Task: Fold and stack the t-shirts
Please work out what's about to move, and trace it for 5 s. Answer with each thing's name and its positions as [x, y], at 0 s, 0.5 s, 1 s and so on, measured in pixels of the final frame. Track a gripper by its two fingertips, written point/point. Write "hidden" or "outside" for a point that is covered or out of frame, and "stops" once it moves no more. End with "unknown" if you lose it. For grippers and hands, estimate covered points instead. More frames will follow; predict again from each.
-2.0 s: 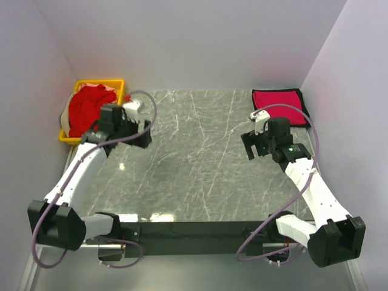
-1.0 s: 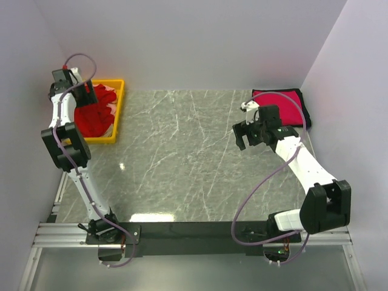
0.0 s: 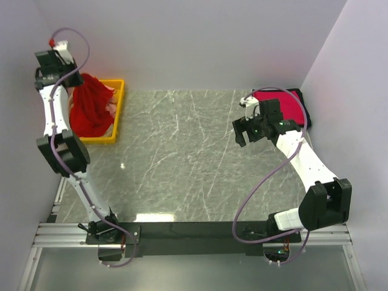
red t-shirt: [90, 107] [137, 78] [180, 144] [190, 158] [190, 158] [190, 158] [195, 158] [196, 158] [198, 151] [206, 135] [193, 153]
robot's left gripper: [83, 79]/[83, 79] [125, 34]/[125, 34] [123, 105]/[133, 103] [142, 146]/[152, 153] [165, 144]/[170, 157] [175, 150]/[175, 151] [158, 134]/[159, 137] [183, 150]/[184, 160] [172, 128]/[172, 128] [142, 89]/[142, 89] [122, 170]/[122, 170]
robot's right gripper: [237, 140]/[252, 132] [243, 129]/[260, 123] [245, 133]/[262, 126] [227, 162]/[237, 153] [224, 175]/[233, 170] [229, 170]/[229, 170] [243, 159]/[243, 159] [244, 168]/[244, 168] [251, 157]/[251, 157] [264, 122]/[264, 122] [271, 171]/[271, 171]

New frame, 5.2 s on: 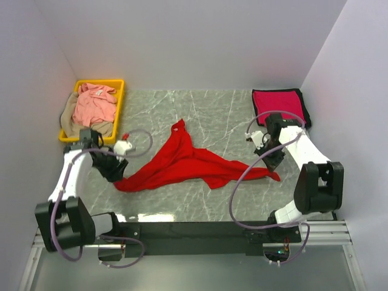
robot's left gripper: [117, 172]/[122, 179] [166, 105]/[175, 113] [176, 118]/[185, 122] [178, 118]/[178, 118] [133, 178]/[133, 178] [138, 148]/[142, 157] [175, 130]/[184, 138] [184, 140]/[188, 143] [165, 136]/[165, 136] [162, 137]/[162, 137] [159, 137]/[163, 138]
robot's right gripper: [271, 172]/[271, 172] [268, 160]/[268, 160] [266, 159]/[266, 159] [269, 147]/[269, 147] [275, 158]/[275, 158] [269, 171]/[269, 171] [268, 170]/[268, 170] [267, 167]/[267, 167] [265, 166]/[271, 161] [267, 162]/[273, 156] [265, 158]/[268, 153]

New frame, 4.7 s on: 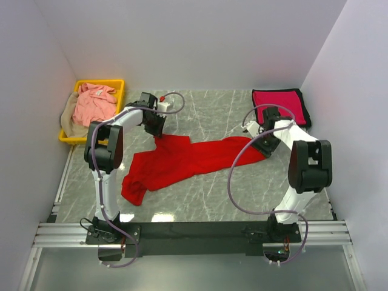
red t-shirt: [181, 162] [181, 162] [182, 162] [183, 155] [191, 134] [206, 106] [211, 80] [198, 104] [191, 132] [190, 143] [190, 144]
robot's left gripper: [161, 137]/[162, 137] [157, 133]/[163, 135] [158, 134]/[168, 138] [154, 129]/[154, 129] [130, 113]/[130, 113] [130, 42]/[130, 42] outside [123, 105]/[123, 105] [131, 175]/[131, 175] [127, 179]/[129, 193] [144, 179]/[146, 188]
robot's right gripper: [266, 157]/[271, 150] [268, 155]/[268, 155] [267, 161]/[267, 161] [270, 147]/[270, 147] [281, 138]/[281, 138] [273, 63]/[273, 63] [300, 10]/[300, 10] [261, 94]/[261, 94] [262, 157]/[262, 157] [268, 188]/[270, 174] [253, 172]/[255, 169]

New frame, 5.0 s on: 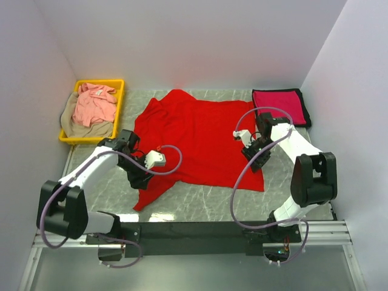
robot's left gripper: [144, 179]/[146, 188] [150, 175]/[152, 181] [149, 185]/[149, 185] [168, 187]/[168, 189] [149, 175]/[150, 182] [148, 179]/[149, 184] [153, 185]/[153, 186] [156, 179]/[156, 184] [150, 180]/[151, 185] [154, 185]/[154, 185] [174, 195]/[174, 195]

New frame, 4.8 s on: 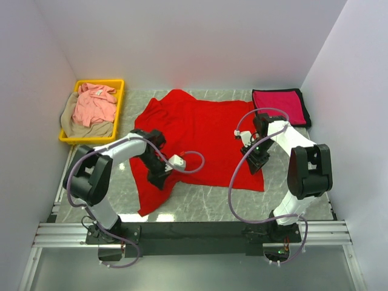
red t-shirt: [190, 146] [190, 147] [190, 147] [191, 153] [192, 156] [192, 161] [192, 164] [192, 164] [191, 162] stops
robot's left gripper: [163, 190]/[163, 190] [186, 191]/[185, 196] [148, 161]/[151, 165] [137, 170]/[139, 173] [138, 170]/[140, 174] [143, 164]/[145, 166] [140, 171]/[143, 175] [159, 116]/[162, 116] [159, 117]/[160, 117] [150, 115]/[155, 116] [140, 108]/[152, 110]
robot's right gripper: [252, 174]/[254, 172] [251, 174]/[254, 172] [245, 177]/[247, 175] [252, 181]/[254, 180] [252, 168]/[253, 167] [248, 166]/[249, 165] [248, 165]/[249, 165] [243, 132]/[243, 132] [243, 131]/[243, 131] [240, 129]/[244, 127] [240, 113]/[246, 109]

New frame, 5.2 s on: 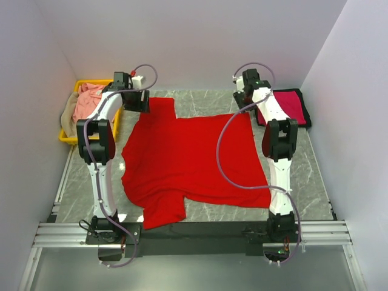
red t-shirt: [190, 159] [190, 159] [190, 159] [190, 159] [190, 159] [190, 159] [189, 155] [188, 158] [188, 166] [187, 169] [187, 169]
robot's left gripper: [138, 111]/[150, 112] [138, 118]/[150, 119] [136, 118]/[149, 119] [137, 115]/[147, 115] [139, 118]/[147, 119] [146, 115]/[146, 115] [145, 107]/[145, 107] [140, 105]/[140, 105] [139, 130]/[139, 130] [138, 142]/[138, 142] [137, 147]/[139, 148]
robot's right gripper: [243, 113]/[249, 111] [246, 118]/[252, 116] [242, 116]/[247, 115] [245, 116]/[245, 116] [244, 115]/[244, 115] [244, 115]/[244, 115] [245, 104]/[245, 104] [247, 105]/[247, 105] [249, 123]/[249, 123] [249, 133]/[249, 133] [246, 140]/[249, 139]

